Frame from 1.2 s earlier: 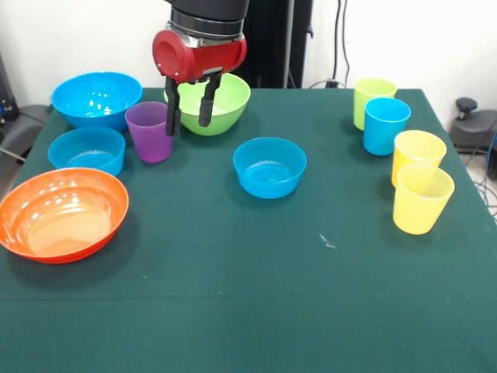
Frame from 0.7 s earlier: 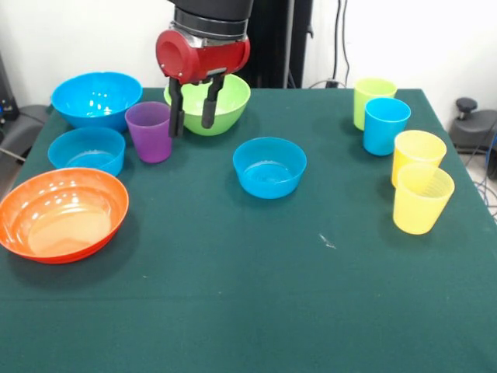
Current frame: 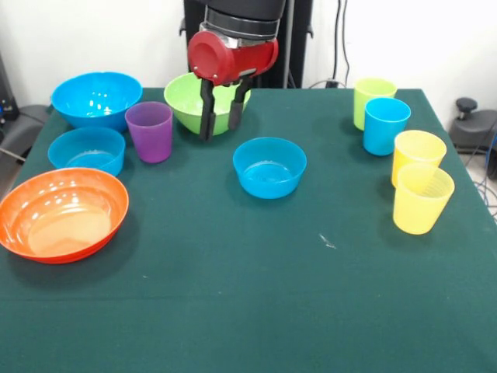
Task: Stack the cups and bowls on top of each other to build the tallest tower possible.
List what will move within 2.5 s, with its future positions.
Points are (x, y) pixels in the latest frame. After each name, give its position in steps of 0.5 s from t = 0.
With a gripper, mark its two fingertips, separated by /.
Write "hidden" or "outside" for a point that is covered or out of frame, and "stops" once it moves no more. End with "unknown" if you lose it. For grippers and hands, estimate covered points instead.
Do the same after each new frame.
gripper: (233, 129)/(213, 137) (210, 138)/(189, 144) (184, 141)/(164, 147) (174, 154)/(154, 160) (172, 163)/(152, 170) (155, 169)/(133, 176)

